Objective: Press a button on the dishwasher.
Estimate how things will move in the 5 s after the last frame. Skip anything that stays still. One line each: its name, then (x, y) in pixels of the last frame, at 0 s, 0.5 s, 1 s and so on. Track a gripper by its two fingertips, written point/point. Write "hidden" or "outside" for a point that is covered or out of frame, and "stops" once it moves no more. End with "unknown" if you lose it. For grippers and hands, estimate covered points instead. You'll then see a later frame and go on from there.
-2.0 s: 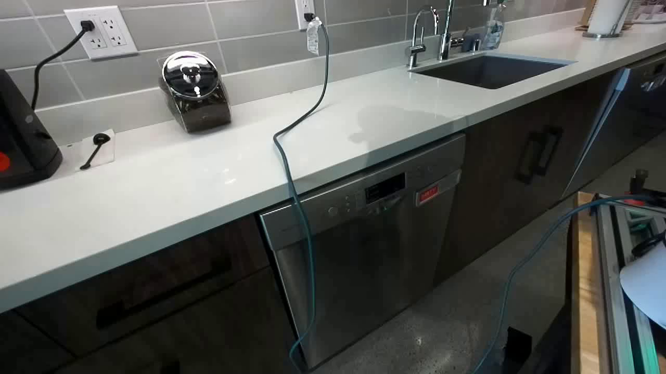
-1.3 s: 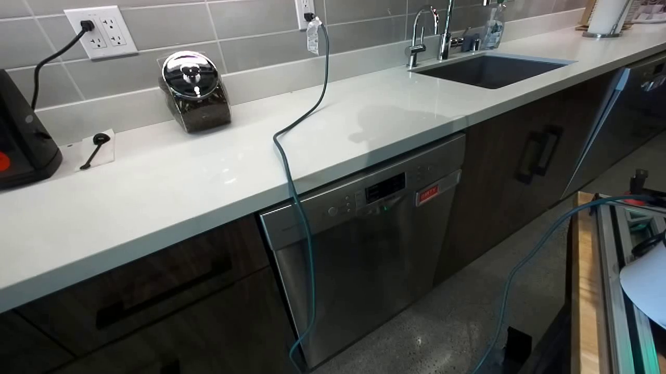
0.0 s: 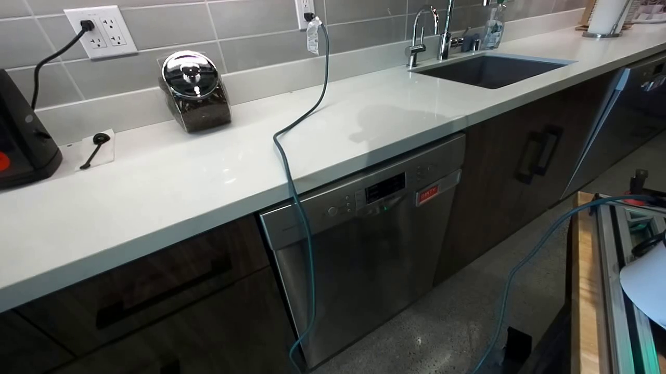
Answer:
gripper: outside outside outside outside/(406, 2) (437, 28)/(413, 37) (429, 70)/(407, 79) (403, 105)/(382, 120) stops

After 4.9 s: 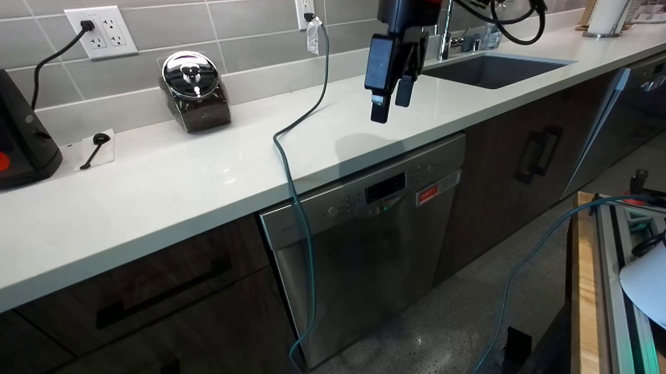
gripper: (401, 106)/(380, 121) (401, 105)/(380, 121) (401, 105)/(380, 121) (401, 105)/(380, 121) (402, 107)/(381, 123) (400, 128)/(378, 145) (384, 152)/(360, 169) (381, 170)/(355, 187) (378, 175)/(353, 191) (377, 175)/(352, 190) (383, 179)/(357, 193)

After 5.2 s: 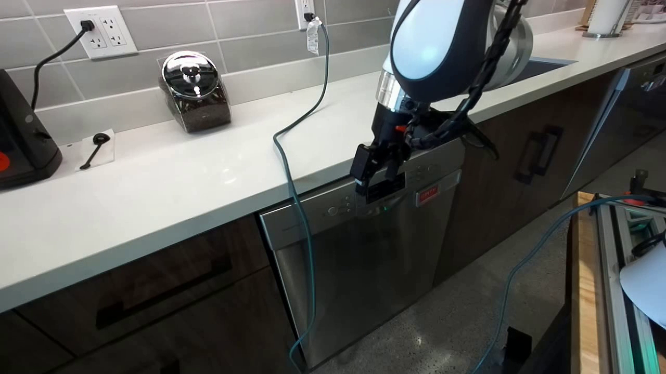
gripper: (388, 179)/(362, 193) (391, 191)/(364, 204) (387, 193)/(361, 206) (375, 200)/(356, 209) (362, 203)/(359, 205) (363, 200)/(363, 200) (364, 201)/(363, 202) (366, 207)/(366, 207) stops

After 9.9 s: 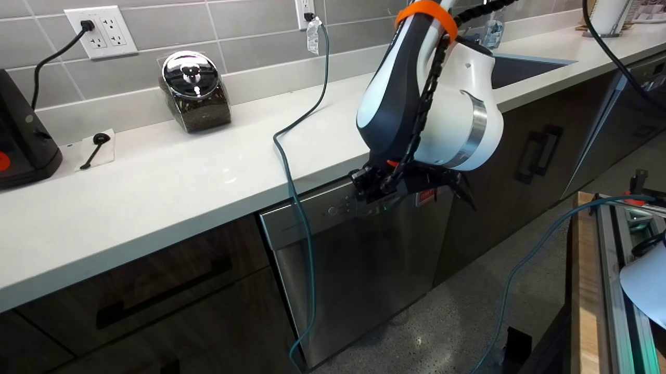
gripper: (360, 197)/(359, 197) (360, 197)/(359, 197) (363, 194)/(362, 194) (365, 193)/(365, 193) (383, 186)/(383, 186) (396, 180)/(392, 183) (408, 177)/(392, 191) (413, 176)/(396, 197) (410, 168)/(392, 189) (411, 150)/(391, 171) (416, 137)/(394, 158)

